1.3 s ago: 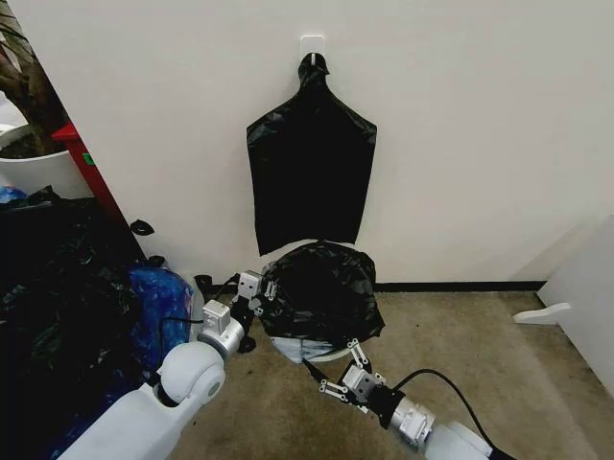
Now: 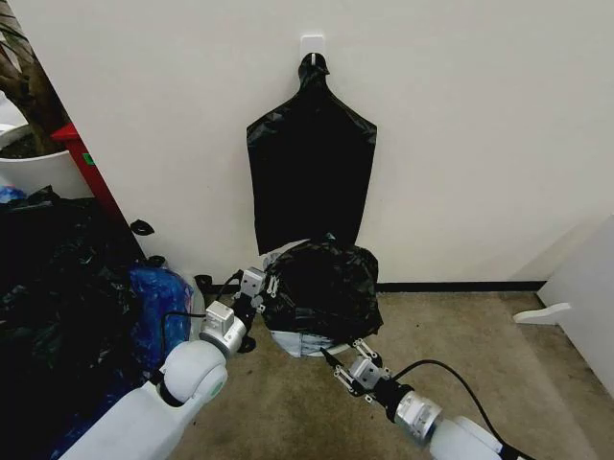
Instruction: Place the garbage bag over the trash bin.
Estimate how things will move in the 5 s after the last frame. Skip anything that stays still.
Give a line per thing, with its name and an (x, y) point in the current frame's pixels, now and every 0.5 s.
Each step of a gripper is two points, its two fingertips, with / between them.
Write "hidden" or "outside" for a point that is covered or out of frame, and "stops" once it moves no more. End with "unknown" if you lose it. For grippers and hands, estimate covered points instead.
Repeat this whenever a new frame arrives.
black garbage bag: (320, 296) (320, 296) (320, 297) (319, 296) (315, 294) (311, 292) (322, 297) (349, 313) (350, 323) stops
white trash bin: (320, 300) (321, 299) (321, 298) (320, 294) (316, 293) (312, 293) (322, 299) (348, 315) (349, 325) stops
robot's left gripper: (279, 261)/(280, 261) (280, 263)/(281, 264) (283, 264)/(284, 265) (279, 257)/(280, 258) (276, 263)/(278, 263) (270, 262)/(271, 262) (273, 269)/(274, 269) (302, 281)/(303, 281) (305, 291)/(307, 291) (302, 291)/(303, 292) (301, 286)/(302, 286)
robot's right gripper: (332, 336)/(323, 349) (344, 325)/(324, 354) (330, 337)/(324, 349) (317, 355)/(317, 355) (326, 361)/(326, 361) (339, 356)/(334, 367) (325, 313)/(311, 335) (341, 292)/(341, 292) (350, 281)/(349, 281) (347, 279)/(347, 279) (324, 310)/(324, 310)

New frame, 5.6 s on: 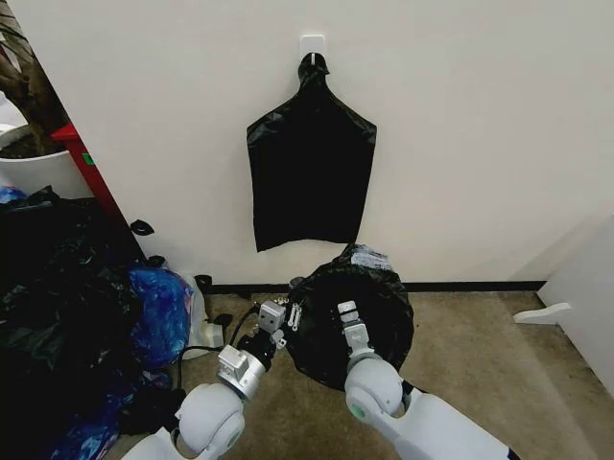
black garbage bag: (350, 319) (347, 320) (351, 323) (350, 323) (347, 321) (344, 317) (332, 310) (302, 290) (301, 308) (300, 324) (303, 328)
white trash bin: (350, 322) (347, 321) (352, 323) (350, 324) (347, 323) (344, 319) (332, 312) (302, 292) (302, 304) (303, 314) (307, 319)
robot's left gripper: (303, 286)/(304, 287) (302, 289)/(303, 289) (303, 289)/(304, 290) (302, 290)/(303, 291) (300, 288)/(301, 288) (303, 289)/(304, 290) (284, 281)/(285, 281) (261, 260)/(262, 261) (267, 267)/(268, 268) (273, 278)/(274, 279) (273, 280)/(274, 281)
robot's right gripper: (347, 307)/(347, 307) (331, 293)/(331, 293) (356, 286)/(356, 286) (353, 286)/(343, 287) (326, 313)/(317, 315) (336, 308)/(336, 308) (312, 283)/(296, 290) (342, 247)/(304, 276) (357, 249)/(330, 285) (365, 253)/(341, 287) (371, 244)/(346, 275)

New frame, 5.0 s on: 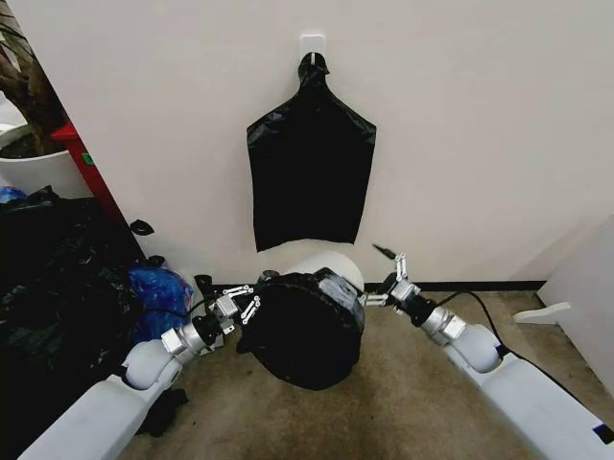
black garbage bag: (303, 328) (301, 325) (299, 323) (301, 322) (305, 319) (300, 310) (293, 299) (297, 297) (300, 296) (301, 294) (302, 305)
white trash bin: (307, 319) (305, 316) (302, 314) (303, 314) (305, 315) (301, 308) (294, 299) (298, 298) (301, 299) (302, 296) (303, 308)
robot's left gripper: (273, 280)/(274, 281) (267, 275)/(268, 276) (268, 276)/(269, 277) (274, 277)/(274, 278) (274, 281)/(275, 282) (268, 273)/(268, 274) (250, 274)/(251, 274) (255, 287)/(256, 287) (258, 289)/(258, 289) (256, 283)/(257, 282) (265, 315)/(266, 314)
robot's right gripper: (371, 244)/(346, 275) (360, 257)/(339, 292) (360, 261)/(339, 296) (362, 258)/(341, 292) (387, 230)/(358, 255) (379, 248)/(361, 283) (382, 230)/(348, 259) (352, 311)/(323, 344) (346, 311)/(317, 341) (348, 323)/(322, 358) (370, 271)/(333, 305)

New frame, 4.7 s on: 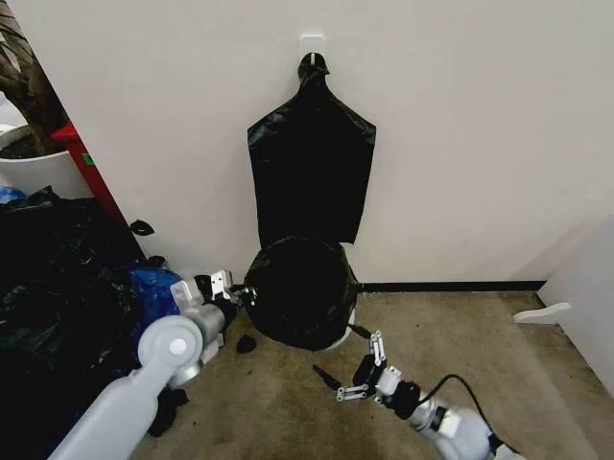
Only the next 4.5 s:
black garbage bag: (301, 293) (303, 313) (305, 333) (307, 346) stops
white trash bin: (302, 295) (304, 316) (306, 336) (308, 349) stops
robot's left gripper: (258, 287)/(259, 287) (266, 332)/(267, 332) (253, 336)/(272, 332) (231, 313)/(266, 307) (190, 252)/(233, 251) (192, 258)/(234, 256) stops
robot's right gripper: (342, 324)/(317, 366) (382, 260)/(340, 285) (375, 270)/(334, 295) (377, 270)/(337, 294) (429, 249)/(385, 256) (476, 259)/(428, 259) stops

